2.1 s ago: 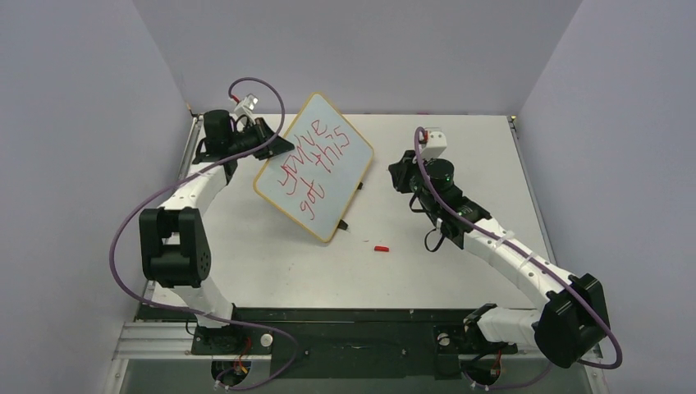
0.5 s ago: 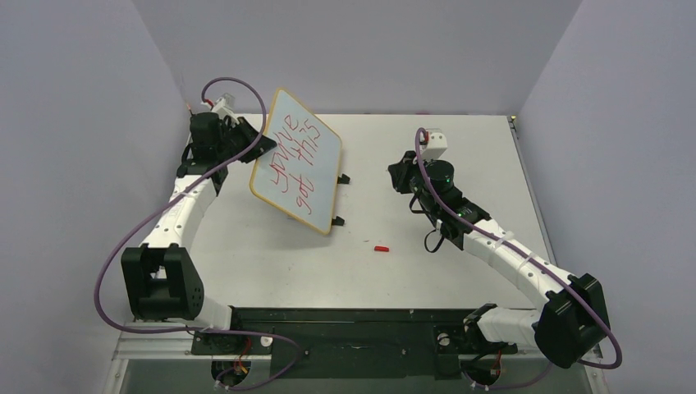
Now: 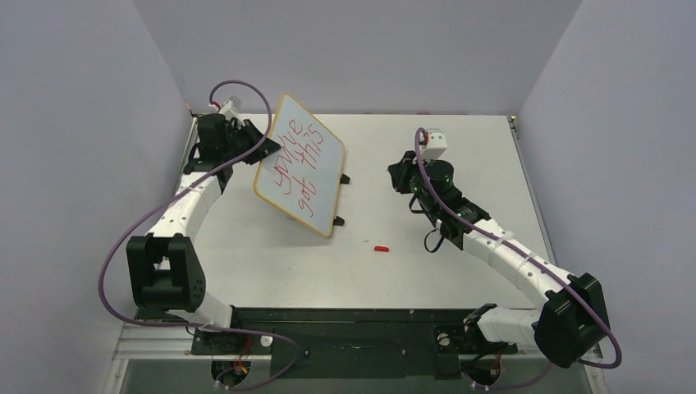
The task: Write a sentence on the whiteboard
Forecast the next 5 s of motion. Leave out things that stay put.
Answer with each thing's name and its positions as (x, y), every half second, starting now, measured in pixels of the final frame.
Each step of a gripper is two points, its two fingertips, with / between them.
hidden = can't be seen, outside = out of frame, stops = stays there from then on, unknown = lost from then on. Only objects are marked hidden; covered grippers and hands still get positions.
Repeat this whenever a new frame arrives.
robot's left gripper: (278, 146)/(279, 145) (279, 147)/(280, 146) (267, 158)/(270, 156) (262, 157)/(268, 153) (246, 143)/(253, 139) (273, 145)/(283, 146) (342, 183)/(350, 189) (372, 227)/(376, 236) (377, 249)/(379, 260) (383, 243)/(384, 252) (381, 244)/(382, 253)
robot's right gripper: (390, 167)/(394, 166) (390, 167)/(394, 167) (389, 169)/(393, 169) (389, 169)/(393, 169) (389, 169)/(393, 169) (389, 169)/(393, 169) (400, 170)/(403, 170) (426, 192)/(429, 192) (436, 200)/(440, 201) (446, 199)/(450, 200) (448, 198)/(452, 199)

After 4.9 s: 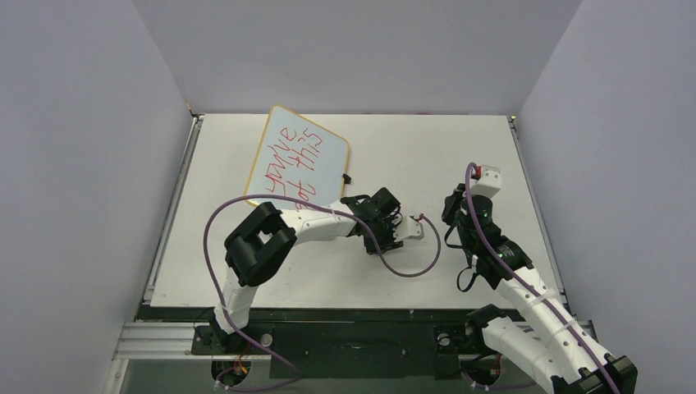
red marker cap: hidden hidden (382, 249) (380, 247) (383, 237) (386, 229) (380, 220) stops
white marker pen: hidden hidden hidden hidden hidden (431, 204) (414, 208) (404, 213) (401, 215) (399, 216) (397, 219)
robot's left gripper: (381, 244)/(382, 253) (383, 243)/(383, 252) (382, 246)/(383, 248) (376, 248)/(377, 250) (381, 240)/(382, 242) (385, 231)/(385, 233) (378, 218)/(379, 221) stops
robot's right gripper: (448, 198)/(452, 199) (448, 198)/(451, 199) (447, 198)/(451, 199) (446, 199)/(450, 200) (443, 198)/(447, 199) (429, 198)/(432, 198) (406, 200)/(408, 200) (395, 210)/(398, 208) (391, 213)/(394, 212) (389, 213)/(391, 212) (384, 217)/(386, 215)

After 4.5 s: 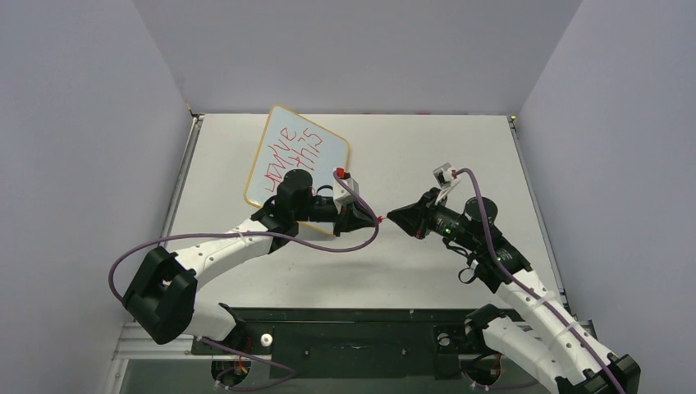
red marker cap: (377, 220) (377, 223) (377, 226) (380, 230) (388, 238) (390, 246) hidden hidden hidden hidden (398, 229)
robot's left gripper: (376, 219)/(376, 222) (375, 222)/(376, 224) (374, 225)/(374, 227) (377, 229)/(378, 231) (387, 236)/(388, 238) (390, 242)/(390, 243) (391, 245)/(391, 247) (391, 246)/(392, 248) (391, 231)/(395, 243) (386, 213)/(393, 224) (381, 216)/(389, 227)
robot's right gripper: (388, 214)/(390, 212) (383, 217)/(386, 215) (379, 220)/(382, 218) (378, 223)/(381, 221) (386, 230)/(389, 229) (388, 236)/(391, 235) (388, 239)/(391, 239) (390, 239)/(393, 239) (395, 234)/(399, 234) (394, 218)/(398, 218) (391, 213)/(411, 213)

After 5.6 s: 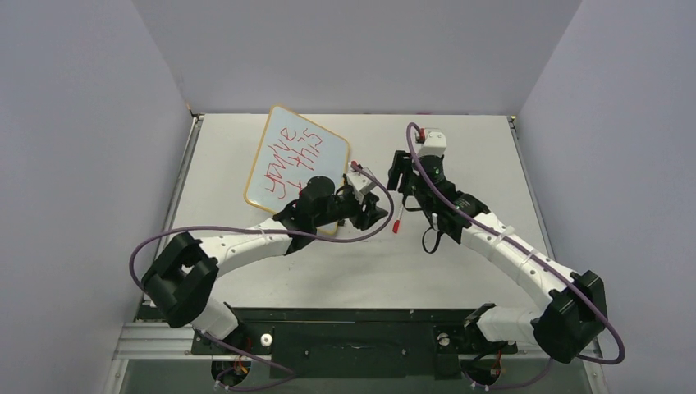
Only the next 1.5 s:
robot's left gripper: (379, 199)/(387, 211) (348, 172)/(362, 185) (292, 169)/(311, 177) (263, 180)/(293, 187)
robot's right gripper: (391, 171)/(413, 172) (409, 159)/(432, 159) (423, 178)/(452, 180) (422, 205)/(451, 208)

